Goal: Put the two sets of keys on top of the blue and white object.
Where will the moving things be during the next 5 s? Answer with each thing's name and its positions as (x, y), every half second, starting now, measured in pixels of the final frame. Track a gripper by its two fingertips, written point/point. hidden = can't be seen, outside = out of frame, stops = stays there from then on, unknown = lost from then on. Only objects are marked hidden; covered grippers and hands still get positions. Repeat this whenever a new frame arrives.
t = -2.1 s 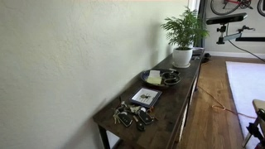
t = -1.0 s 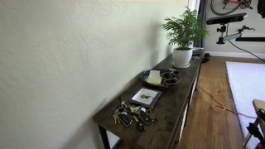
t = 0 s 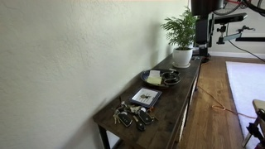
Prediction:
gripper: (207, 47)/(203, 55) (207, 48)/(203, 56) (201, 52)/(196, 60) (186, 61)/(179, 69) (181, 66)/(173, 75) (181, 67)/(173, 75) (175, 76)/(167, 85) (160, 84)/(149, 93) (149, 92)/(136, 102) (149, 93)/(136, 103) (151, 100)/(138, 110)

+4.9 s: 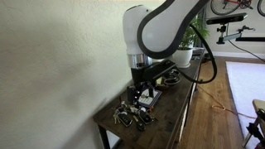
gripper: (151, 97)/(137, 107) (152, 104)/(137, 114) (153, 109)/(139, 118) (150, 114)/(140, 119) (148, 115)/(142, 118) (146, 113)/(139, 117) (140, 105)/(134, 109) (143, 102)/(133, 108) (149, 107)/(134, 116) (151, 113)/(136, 121) (148, 115)/(140, 119)

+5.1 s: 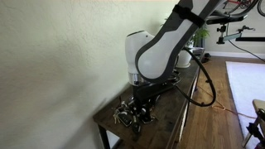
gripper: (148, 116)/(141, 119) (147, 115)/(140, 119) (142, 111)/(135, 114) (143, 99)/(136, 102) (146, 92)/(139, 94) (150, 96)/(139, 101) (152, 101)/(138, 110) (153, 106)/(140, 116) (152, 112)/(142, 118) (155, 111)/(142, 120) (153, 114)/(146, 118)

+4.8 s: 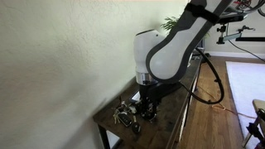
black car fob with silver keys: (145, 113) (143, 110) (142, 108) (140, 104) (140, 95) (140, 87) (147, 87) (152, 89) (151, 93) (148, 95) (146, 96)
gripper: (154, 113)/(145, 119) (151, 115)/(148, 117) (150, 114)/(147, 115) (145, 104)/(143, 106) (143, 94)/(141, 95) (144, 85)/(141, 86) (150, 84)/(148, 85) (155, 87)/(153, 88) (155, 93)/(153, 94) (151, 95)/(149, 96) (148, 95)/(145, 97)

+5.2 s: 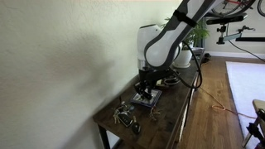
gripper: (149, 95)/(143, 98) (149, 91)/(137, 97) (147, 86)/(135, 94) (144, 90)/(131, 99) (142, 96)/(128, 106) (137, 103)/(123, 113) (134, 109)/(119, 120) (131, 112)/(117, 123) (129, 116)/(119, 125) (127, 117)/(120, 122) (128, 116)/(121, 121)

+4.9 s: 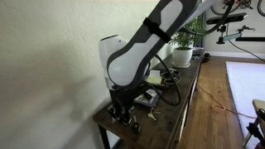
black car fob with brass keys and strap: (123, 117) (125, 111) (128, 105) (131, 98) (134, 90) (139, 86) (144, 88) (143, 91) (143, 93) (143, 95) (143, 96)
gripper: (127, 117)/(121, 122) (129, 112)/(123, 117) (133, 103)/(127, 107) (137, 94)/(131, 97) (139, 85)/(133, 89) (144, 82)/(138, 85) (150, 84)/(144, 87) (153, 89)/(147, 92) (152, 93)/(146, 96) (147, 93)/(142, 95) (149, 90)/(138, 96)

